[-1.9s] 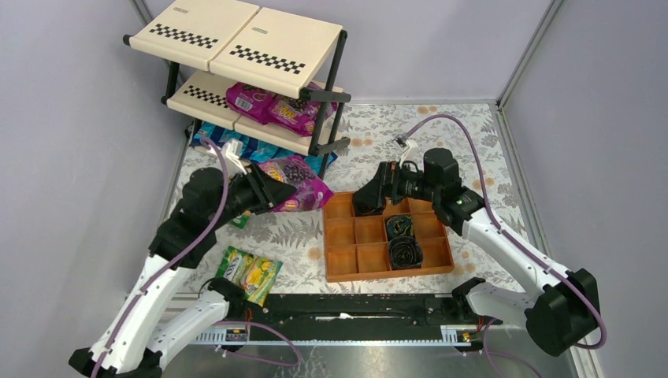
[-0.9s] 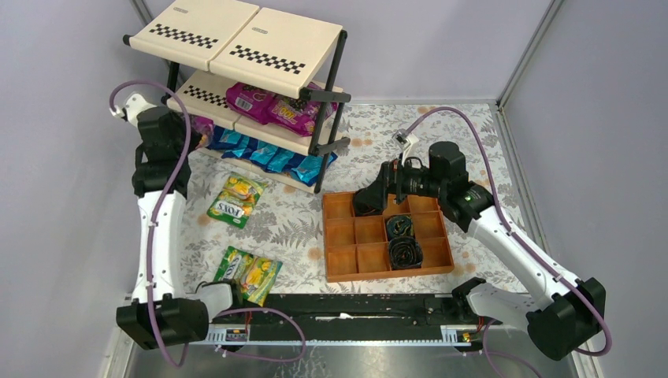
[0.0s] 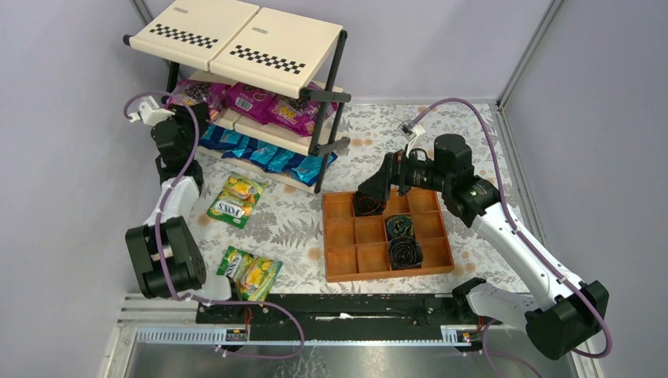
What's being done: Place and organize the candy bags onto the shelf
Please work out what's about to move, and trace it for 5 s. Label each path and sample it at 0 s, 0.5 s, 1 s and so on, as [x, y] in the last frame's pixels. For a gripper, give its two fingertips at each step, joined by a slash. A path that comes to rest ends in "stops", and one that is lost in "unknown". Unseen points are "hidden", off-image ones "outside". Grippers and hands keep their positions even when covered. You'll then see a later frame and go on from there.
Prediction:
purple candy bag: [198, 98] [198, 94] [198, 92] [197, 93] [197, 93] [201, 90] [206, 85] stops
robot's left gripper: [201, 106]/[204, 103] [198, 101]/[199, 97] [199, 106]/[206, 91] [179, 126]/[180, 107] [184, 117]/[180, 108] [185, 104]/[184, 102] [194, 92]/[193, 91] [191, 125]/[186, 114] [208, 173]/[207, 152] [229, 221]/[234, 194] [227, 232]/[233, 205]
robot's right gripper: [359, 187]/[376, 177] [362, 184]/[378, 175] [361, 183]/[376, 175] [363, 183]/[376, 174] [363, 184]/[375, 175] [359, 184]/[371, 177] [357, 182]/[369, 176] [356, 185]/[368, 180] [359, 194]/[371, 187] [362, 200]/[373, 193] [362, 202]/[374, 195]

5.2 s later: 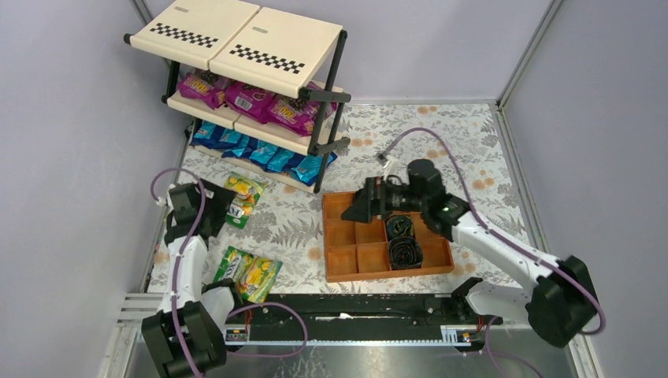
green and yellow candy bag: [248, 274] [248, 274] [247, 274] [254, 260] [266, 240] [299, 221] [321, 197] [310, 178] [296, 182] [288, 180] [290, 178]
robot's left gripper: [224, 219]/[235, 193] [229, 194]/[250, 175] [224, 194]/[249, 178] [230, 195]/[255, 180] [243, 192]/[267, 182] [276, 180]/[291, 180] [302, 185]/[301, 197] [298, 171]/[299, 186] [302, 176]/[286, 195] [294, 181]/[283, 191] [294, 180]/[283, 187]
robot's right gripper: [341, 216]/[355, 211] [281, 258]/[302, 260] [264, 265]/[284, 271] [272, 264]/[272, 264] [288, 227]/[288, 227] [308, 212]/[308, 212] [331, 190]/[331, 190] [322, 169]/[322, 169] [301, 168]/[301, 168] [313, 158]/[313, 158] [320, 154]/[320, 154]

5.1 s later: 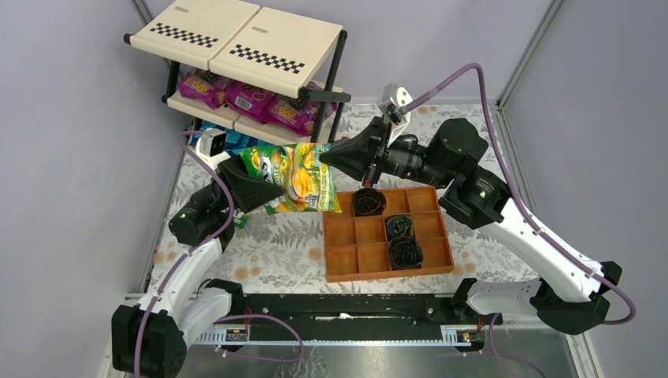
green and yellow candy bag: [290, 178] [296, 178] [298, 168] [257, 91] [279, 59] [290, 48] [286, 48] [279, 53] [275, 57] stops
robot's left gripper: [293, 180]/[284, 186] [296, 179]/[293, 181] [298, 172]/[295, 173] [263, 99]/[263, 99] [285, 58]/[284, 54] [289, 45]/[288, 39] [285, 48]/[285, 26] [272, 52]/[277, 15] [266, 56]/[279, 25] [248, 76]/[262, 50] [246, 84]/[255, 67]
robot's right gripper: [320, 154]/[320, 154] [329, 155]/[329, 155] [336, 165]/[357, 141] [409, 161]/[443, 148] [412, 163]/[446, 151] [413, 164]/[448, 152] [412, 164]/[445, 152] [404, 165]/[437, 153] [402, 165]/[435, 153] [399, 166]/[432, 154] [394, 167]/[427, 155]

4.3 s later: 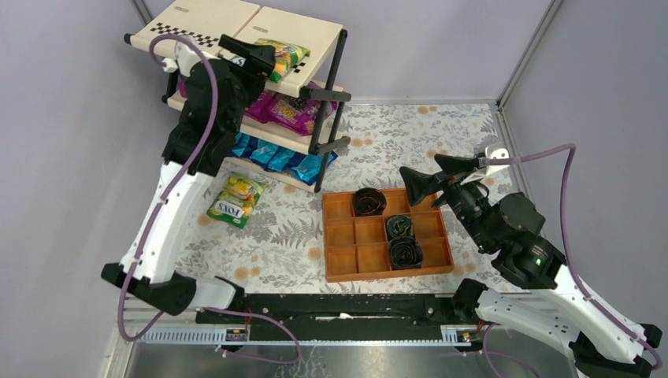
green and yellow candy bag: [273, 58] [272, 58] [274, 55] [281, 47] stops
robot's left gripper: [256, 74]/[271, 47] [246, 84]/[257, 64] [256, 73]/[257, 70] [262, 70]/[269, 61] [214, 138]/[243, 126] [231, 213]/[254, 194] [202, 219]/[213, 191] [206, 232]/[209, 204] [215, 229]/[217, 202] [227, 222]/[228, 203] [242, 214]/[241, 197]
robot's right gripper: [400, 166]/[433, 154] [394, 167]/[427, 155] [394, 168]/[427, 156] [394, 168]/[426, 156] [386, 171]/[419, 158] [379, 175]/[410, 161] [383, 178]/[413, 164] [385, 179]/[415, 166] [380, 181]/[410, 167] [374, 181]/[404, 167] [370, 181]/[399, 167]

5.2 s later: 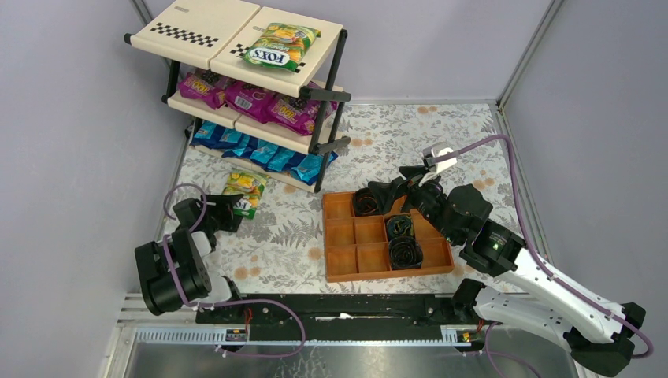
green and yellow candy bag: [242, 192] [243, 189] [244, 188] [244, 191] [243, 188] [239, 184] [219, 155] [192, 83] [198, 43] [221, 37] [220, 39]
robot's left gripper: [243, 212]/[241, 195] [240, 200]/[237, 183] [243, 209]/[238, 185] [243, 210]/[238, 187] [245, 195]/[244, 192] [236, 185]/[236, 185] [206, 165]/[206, 165] [170, 73]/[170, 73] [173, 1]/[173, 1] [220, 36]/[220, 36] [227, 39]/[227, 39]

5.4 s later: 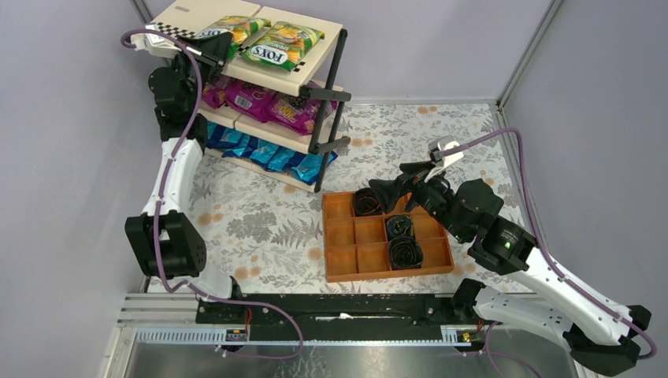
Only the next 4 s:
robot's left gripper: [229, 33]/[230, 32] [217, 47]/[226, 28] [205, 73]/[217, 51] [198, 79]/[209, 59] [197, 66]/[203, 56] [210, 59]/[210, 59] [212, 54]/[216, 46] [226, 80]/[246, 76] [240, 111]/[266, 137]
robot's right gripper: [371, 179]/[400, 164] [371, 179]/[400, 164] [372, 181]/[401, 166] [375, 180]/[403, 166] [373, 181]/[401, 166] [372, 181]/[400, 166] [372, 181]/[400, 166] [401, 171]/[434, 157] [452, 165]/[488, 154]

